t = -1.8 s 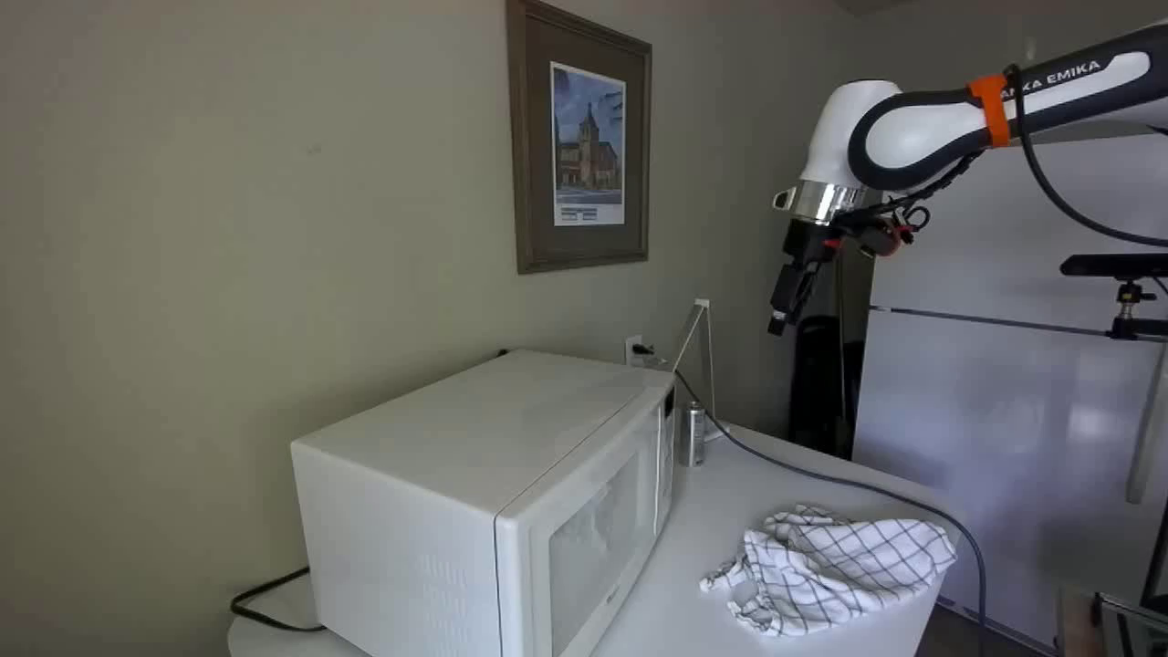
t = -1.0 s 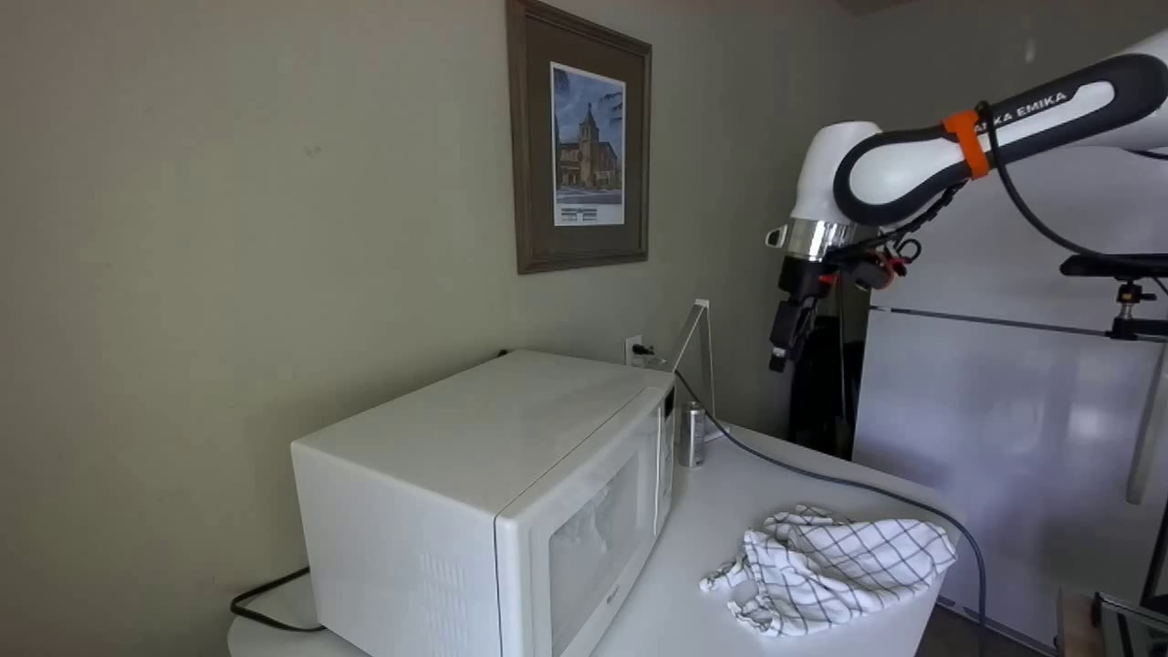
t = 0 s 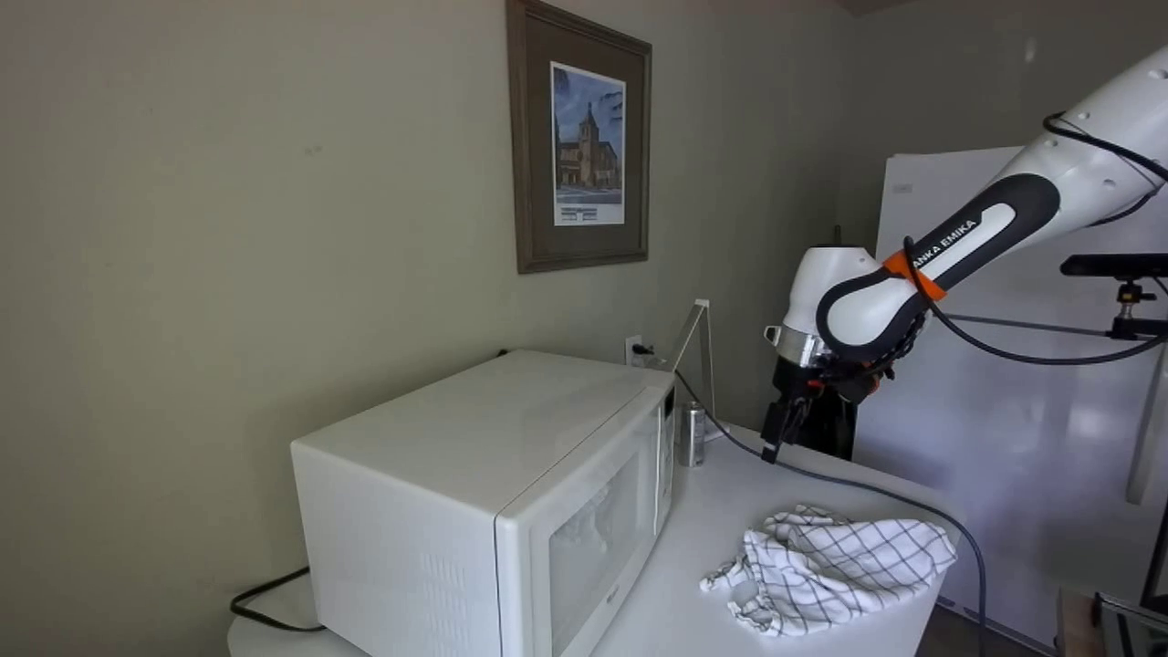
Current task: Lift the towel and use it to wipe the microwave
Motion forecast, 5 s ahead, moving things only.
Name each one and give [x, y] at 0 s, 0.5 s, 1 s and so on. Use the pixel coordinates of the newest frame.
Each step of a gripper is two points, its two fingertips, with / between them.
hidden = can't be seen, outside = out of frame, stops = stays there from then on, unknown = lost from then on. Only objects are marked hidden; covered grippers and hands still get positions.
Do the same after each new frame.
white checkered towel: [830, 569] [830, 569] [830, 569] [830, 569] [824, 566] [818, 560] [808, 553] [769, 532] [721, 495] [703, 506] [701, 485]
gripper: [786, 443]/[769, 461] [786, 455]/[769, 475] [801, 499]/[787, 524] [801, 527]/[789, 550] [765, 552]/[757, 563] [756, 554]/[755, 556] [759, 523]/[759, 523] [745, 487]/[745, 487] [708, 425]/[708, 425] [696, 430]/[696, 430] [684, 401]/[684, 401]

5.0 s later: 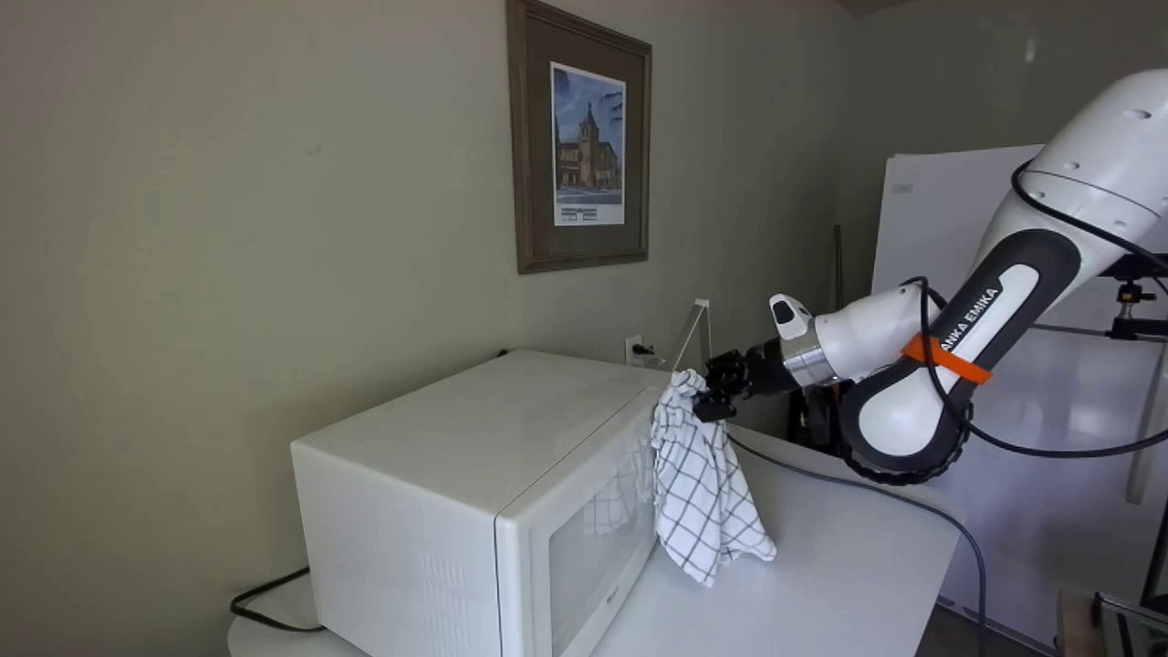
white checkered towel: [701, 485] [689, 491] [677, 497] [675, 505] [675, 523] [674, 535] [672, 546] [671, 546] [670, 546] [670, 543] [671, 509]
gripper: [684, 401]/[684, 401] [658, 388]/[658, 388] [639, 409]/[639, 409] [640, 419]/[640, 419] [643, 447]/[643, 447] [645, 449]/[645, 449] [640, 475]/[640, 475] [644, 524]/[644, 524] [637, 520]/[637, 520] [629, 475]/[629, 475] [643, 421]/[643, 421]

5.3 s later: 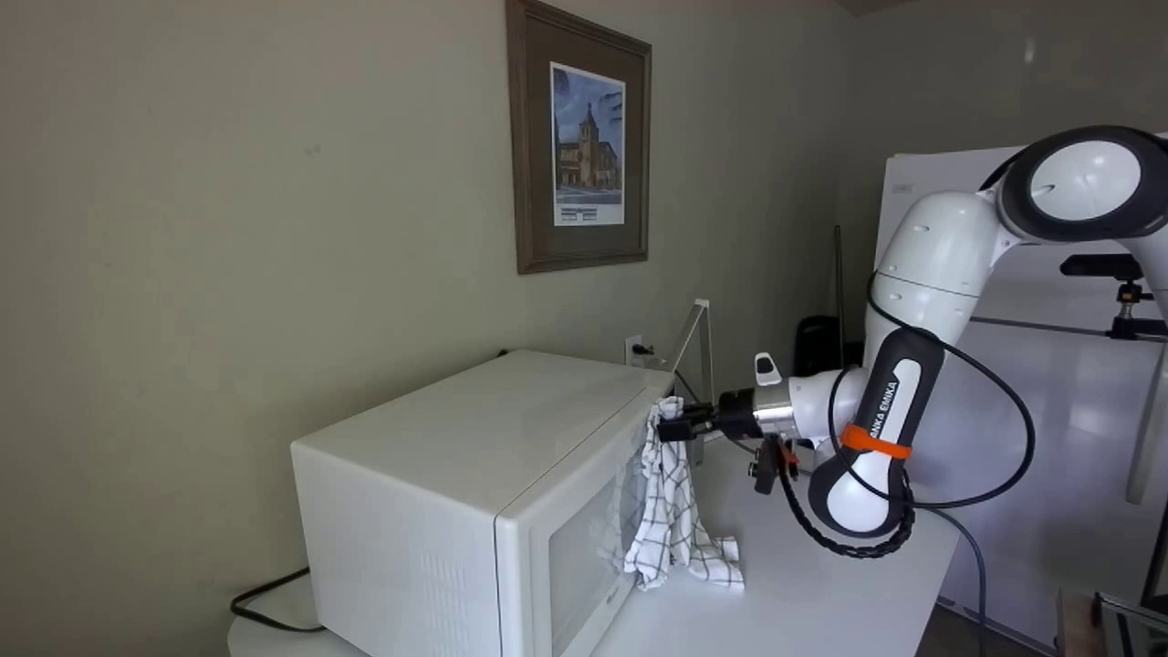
white checkered towel: [673, 509] [673, 547] [675, 560] [674, 560] [668, 545] [669, 518] [672, 525] [675, 549] [678, 569] [693, 581] [736, 582]
gripper: [648, 427]/[648, 427] [642, 475]/[642, 475] [639, 519]/[639, 519] [632, 529]/[632, 529] [629, 483]/[629, 483] [638, 435]/[638, 435] [645, 443]/[645, 443] [639, 496]/[639, 496] [650, 550]/[650, 550] [703, 600]/[703, 600] [766, 577]/[766, 577]

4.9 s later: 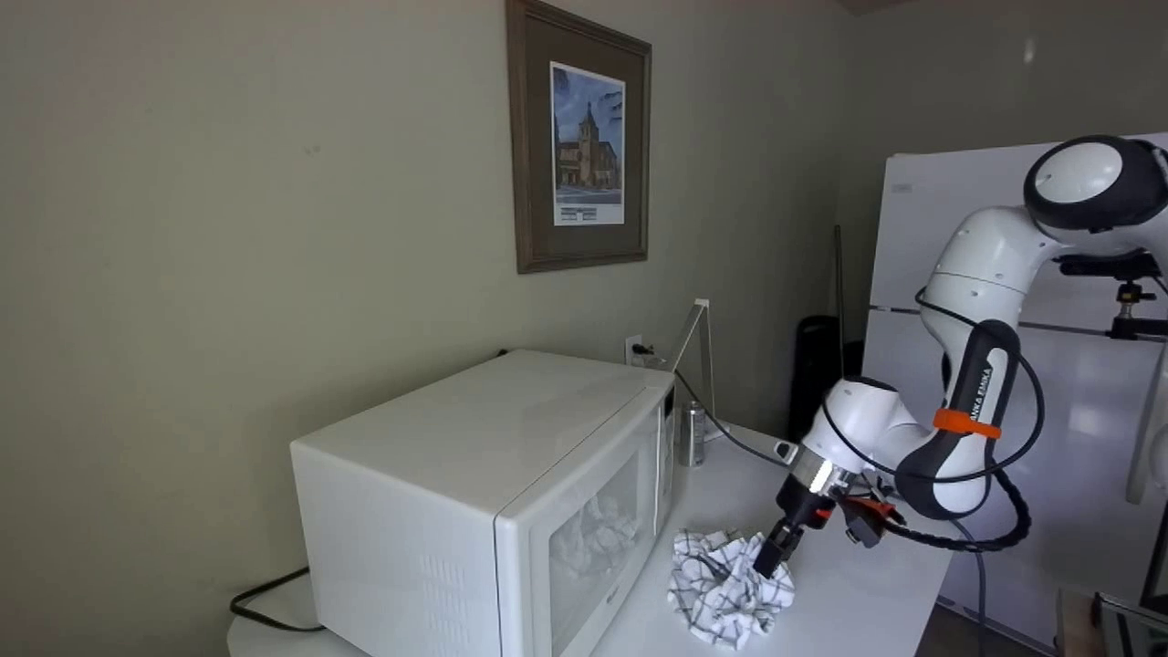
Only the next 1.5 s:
white checkered towel: [728, 586] [786, 557] [802, 545] [808, 549]
gripper: [759, 585]/[759, 585] [813, 525]/[813, 525] [837, 489]/[825, 498] [845, 469]/[823, 497]

